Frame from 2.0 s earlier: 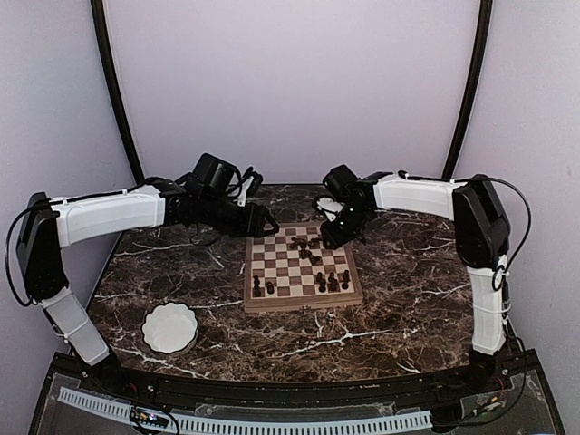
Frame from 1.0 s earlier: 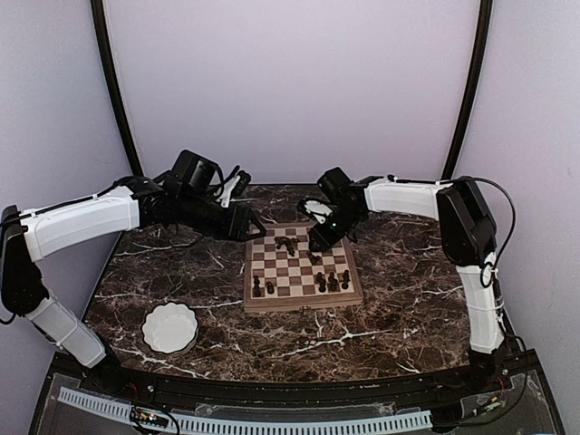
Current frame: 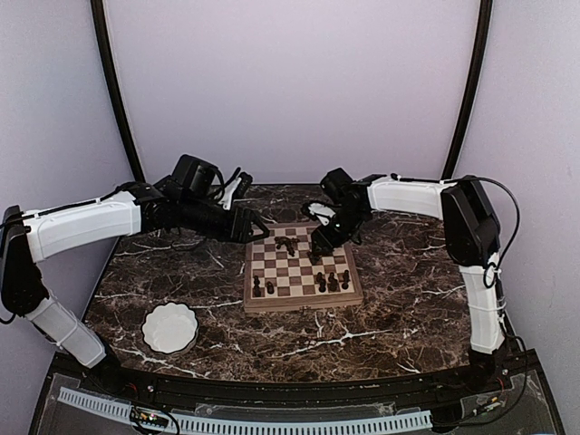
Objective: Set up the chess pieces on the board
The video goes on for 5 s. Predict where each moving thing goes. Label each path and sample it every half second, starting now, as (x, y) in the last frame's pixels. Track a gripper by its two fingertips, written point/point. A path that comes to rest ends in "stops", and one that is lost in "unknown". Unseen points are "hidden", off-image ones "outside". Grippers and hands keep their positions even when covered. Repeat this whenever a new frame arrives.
dark chess queen: (315, 251) (318, 251) (317, 248) (317, 248) (316, 250) (313, 251) (310, 251) (309, 250) (310, 250) (310, 250) (307, 233)
robot's left gripper: (252, 233)/(268, 234) (255, 230)/(270, 231) (255, 231)/(270, 232) (252, 229)/(267, 230) (252, 230)/(267, 231) (252, 230)/(267, 231) (255, 232)/(269, 234) (255, 234)/(270, 235) (258, 230)/(273, 231) (265, 222)/(280, 222) (269, 216)/(283, 213)
robot's right gripper: (315, 254)/(327, 246) (321, 258)/(333, 251) (320, 248)/(333, 239) (313, 247)/(324, 239) (318, 253)/(328, 246) (315, 256)/(320, 252) (316, 254)/(320, 251) (316, 254)/(319, 250) (316, 253)/(319, 250) (317, 254)/(320, 251) (314, 238)/(318, 235)

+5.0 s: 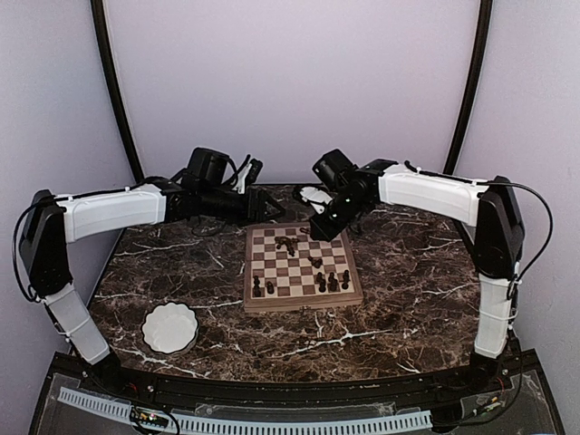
dark chess queen: (307, 231) (298, 227) (291, 226) (290, 223) (289, 224) (287, 247) (289, 281) (298, 278) (297, 280) stops
robot's left gripper: (270, 216)/(284, 213) (278, 216)/(289, 209) (281, 218)/(291, 210) (282, 222)/(289, 216) (285, 220)/(287, 218) (285, 241)/(288, 242) (284, 271)/(287, 274) (295, 270)/(298, 273) (295, 276)/(298, 279) stops
robot's right gripper: (314, 237)/(317, 234) (302, 233)/(306, 230) (297, 233)/(300, 230) (296, 230)/(300, 227) (294, 231)/(302, 224) (332, 254)/(346, 248) (333, 258)/(348, 253) (337, 255)/(353, 250) (338, 257)/(354, 252) stops

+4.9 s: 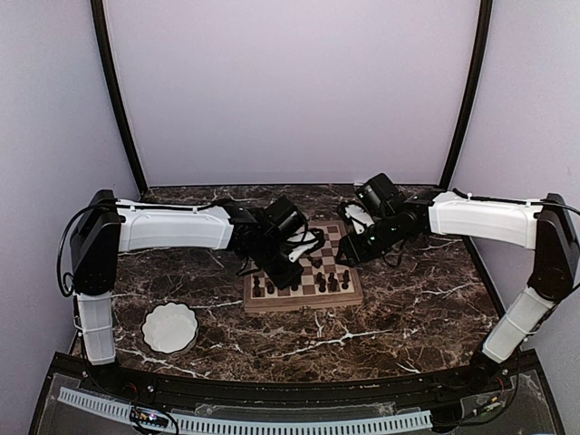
dark chess king: hidden hidden hidden hidden (288, 239) (292, 236) (296, 233) (292, 227) (287, 227) (285, 231) (285, 232)
robot's left gripper: (294, 278)/(298, 283) (296, 280)/(299, 284) (291, 279)/(299, 289) (268, 223)/(284, 229) (246, 222)/(261, 224) (233, 222)/(249, 225) (240, 229)/(255, 231) (266, 225)/(277, 220) (279, 228)/(286, 221) stops
robot's right gripper: (338, 260)/(354, 255) (338, 260)/(354, 255) (335, 256)/(351, 251) (316, 248)/(330, 244) (291, 246)/(304, 242) (285, 248)/(295, 245) (300, 254)/(303, 253) (293, 225)/(297, 223) (285, 236)/(288, 234) stops

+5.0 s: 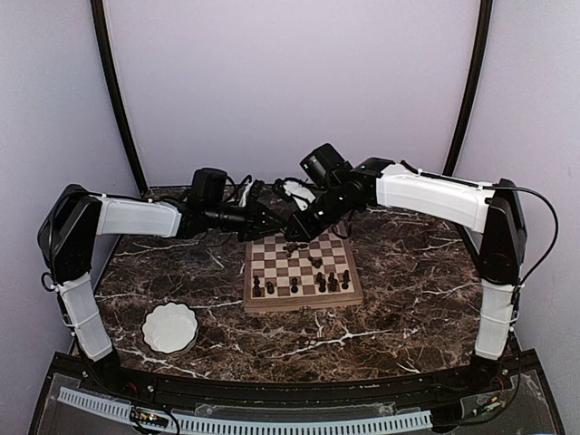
dark chess king: (285, 232) (285, 201) (290, 191) (291, 189) (292, 190) (303, 197) (311, 230) (312, 261) (313, 277) (313, 281) (313, 282)
robot's left gripper: (283, 228)/(286, 225) (284, 197)/(286, 194) (285, 185)/(286, 182) (286, 184)/(287, 180) (287, 184)/(288, 181) (284, 190)/(287, 184) (244, 196)/(254, 190) (239, 207)/(249, 203) (238, 218)/(249, 214) stops
robot's right gripper: (288, 237)/(291, 235) (313, 190)/(325, 192) (297, 204)/(305, 211) (295, 193)/(299, 199) (295, 192)/(299, 197) (298, 194)/(300, 195) (307, 230)/(311, 229) (320, 275)/(323, 273) (316, 280)/(319, 278) stops

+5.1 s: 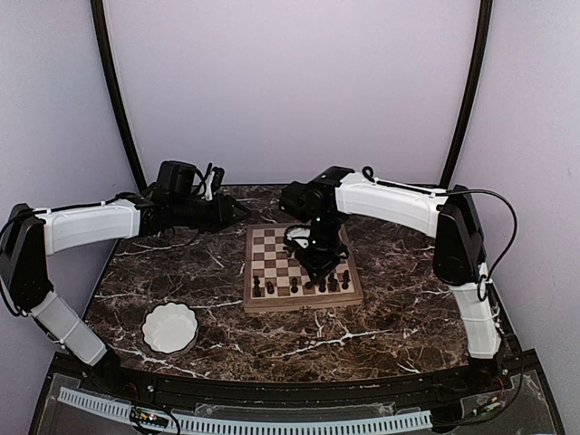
dark chess king: (313, 282) (316, 287) (320, 291) (320, 292) (320, 292) (320, 292) (320, 292) (315, 290) (302, 276) (287, 264) (285, 268)
robot's left gripper: (240, 219)/(250, 214) (240, 221)/(250, 216) (242, 220)/(251, 215) (245, 222)/(254, 224) (253, 224)/(261, 231) (254, 221)/(262, 228) (254, 222)/(262, 228) (254, 223)/(263, 229) (246, 244)/(252, 254) (266, 259)/(270, 267) (279, 263)/(280, 265)
robot's right gripper: (315, 283)/(319, 280) (312, 285)/(320, 280) (311, 284)/(319, 278) (311, 268)/(319, 262) (326, 295)/(331, 287) (322, 296)/(328, 287) (319, 299)/(325, 289) (321, 300)/(323, 296) (305, 282)/(308, 278) (291, 272)/(294, 268) (290, 277)/(293, 272)

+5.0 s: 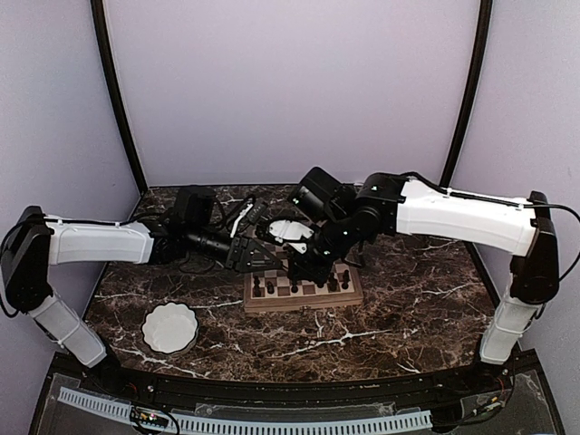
dark chess king: (285, 268) (285, 262) (283, 194) (285, 191) (287, 190) (286, 187) (289, 186) (302, 206) (307, 269) (308, 280) (309, 282)
robot's left gripper: (279, 263)/(280, 265) (279, 256)/(279, 256) (273, 192)/(273, 191) (275, 189)/(274, 187) (278, 193)/(277, 190) (277, 188)/(276, 186) (277, 189)/(277, 184) (240, 203)/(255, 195) (226, 221)/(247, 215) stops
robot's right gripper: (290, 277)/(293, 272) (292, 275)/(300, 260) (316, 184)/(331, 186) (288, 191)/(298, 197) (283, 185)/(287, 189) (284, 182)/(287, 185) (286, 180)/(288, 182) (295, 219)/(299, 218) (304, 267)/(307, 264) (305, 279)/(308, 276) (307, 281)/(310, 278)

